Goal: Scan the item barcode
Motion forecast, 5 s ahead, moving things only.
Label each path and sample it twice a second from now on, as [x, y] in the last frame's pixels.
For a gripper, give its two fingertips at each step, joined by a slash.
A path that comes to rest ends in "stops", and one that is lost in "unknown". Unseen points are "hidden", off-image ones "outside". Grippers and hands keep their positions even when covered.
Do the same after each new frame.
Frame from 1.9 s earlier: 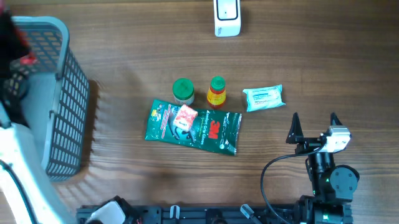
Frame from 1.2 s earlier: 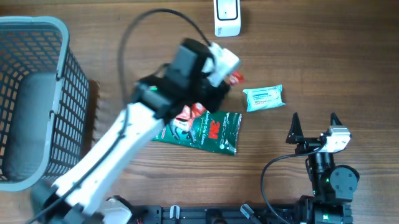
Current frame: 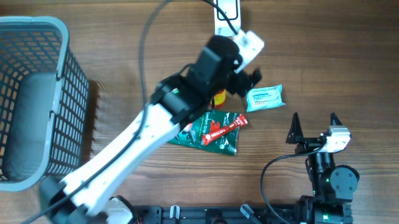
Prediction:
red coffee stick sachet: [224, 129] [224, 129] [224, 129] [224, 129] [224, 129] [224, 129] [221, 131] [217, 131] stops
small red and white packet: [185, 118] [185, 118] [185, 118] [185, 118] [185, 118] [185, 119] [181, 126] [177, 132] stops
green 3M gloves package: [193, 127] [193, 127] [193, 127] [193, 127] [193, 127] [193, 127] [191, 130] [187, 135] [186, 138] stops
robot's left gripper: [230, 45]/[257, 72] outside outside/[149, 21] outside/[57, 38] outside/[40, 76] outside/[28, 136] stops
robot's right gripper: [295, 114]/[330, 113] [296, 114]/[330, 113] [282, 119]/[282, 124] [265, 134]/[265, 136] [242, 126]/[253, 131] [193, 108]/[193, 108] [184, 115]/[185, 115] [175, 122]/[175, 122] [182, 129]/[182, 129] [191, 122]/[194, 123] [166, 128]/[192, 114]

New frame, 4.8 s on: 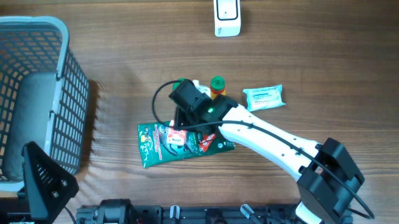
small red and white packet: [176, 134] hidden hidden [177, 131] [183, 117] [194, 108] [203, 117] [211, 126] [216, 125] [221, 116] [220, 85]
red sauce bottle with green cap: [216, 93] [216, 93] [216, 93] [218, 94] [221, 95] hidden hidden [247, 123] stops
robot's left gripper: outside/[30, 136] outside/[30, 136] outside/[46, 138] outside/[50, 139] outside/[49, 140] outside/[60, 202] outside outside outside [66, 123]/[104, 117] [100, 125]/[127, 115]
robot's right gripper: [176, 122]/[196, 123] [170, 136]/[187, 113] [172, 133]/[180, 119] [174, 133]/[181, 122] [180, 131]/[180, 131] [205, 110]/[205, 110] [214, 107]/[214, 107] [223, 128]/[224, 129] [224, 131]/[225, 132] [240, 114]/[240, 114] [238, 68]/[238, 69]

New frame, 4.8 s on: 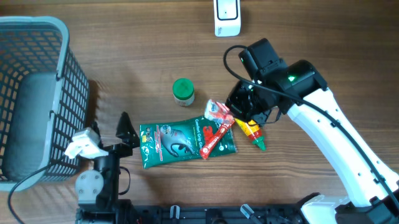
small red and white packet: [219, 112] [222, 44] [225, 14] hidden hidden [398, 97] stops
red sauce bottle with green cap: [247, 123] [247, 123] [247, 123] [247, 123] [247, 123] [247, 123] [247, 123] [247, 123] [237, 119] [224, 112] [219, 101]
robot's left gripper: [96, 121]/[125, 113] [104, 131]/[130, 121] [109, 142]/[134, 131] stops
robot's right gripper: [230, 112]/[230, 112] [234, 37]/[235, 37] [235, 8]/[235, 9] outside outside outside [237, 106]/[264, 100] [232, 123]/[254, 117] [229, 121]/[242, 119] [208, 109]/[215, 121] [216, 100]/[224, 114]

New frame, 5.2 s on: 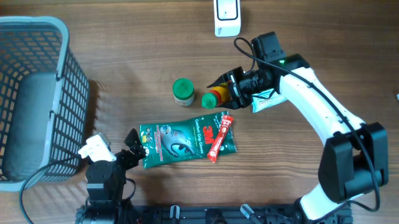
red sauce bottle with green cap: [219, 96] [210, 85] [218, 80] [219, 78] [219, 78] [219, 78] [219, 78] [218, 79] [221, 88] [243, 103] [257, 88]
robot's right gripper: [208, 88]/[214, 104] [202, 79]/[204, 94] [207, 68]/[210, 97] [212, 48]/[219, 77] [227, 76]/[249, 65] [231, 86]/[248, 67] [217, 69]/[231, 46] [207, 68]/[219, 56] [214, 64]/[222, 62] [242, 80]/[251, 83] [268, 65]/[280, 67]

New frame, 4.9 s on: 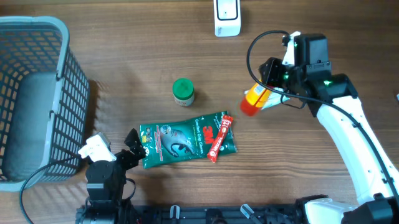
red sauce bottle with green cap: [257, 95] [253, 61] [249, 28] [271, 11] [330, 19] [359, 39] [380, 63] [388, 72] stops
light teal wipes pack: [267, 96] [267, 96] [267, 96] [267, 96] [267, 96] [267, 96] [267, 96] [264, 98] [260, 100] [255, 102] [223, 102]
robot's right gripper: [262, 68]/[273, 71] [273, 19]/[287, 19] outside outside outside [395, 39]/outside [368, 24]/outside [268, 54]/[299, 56] [245, 102]/[269, 95] [259, 100]/[261, 99] [222, 100]/[222, 100]

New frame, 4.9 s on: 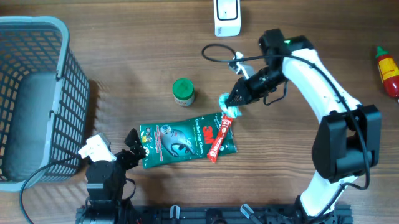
light teal wipes pack: [229, 106] [198, 89] [188, 121] [198, 89] [208, 57] [219, 26] [220, 11] [264, 29] [331, 65] [358, 80] [358, 80]
robot's right gripper: [226, 103]/[227, 103] [204, 95]/[204, 94] [197, 126]/[197, 125] [208, 143]/[207, 142] [221, 79]/[222, 79] [219, 24]/[220, 24] [214, 11]/[215, 11] [270, 38]/[271, 38] [361, 61]/[365, 68] [348, 49]/[365, 73] [204, 59]/[235, 66]

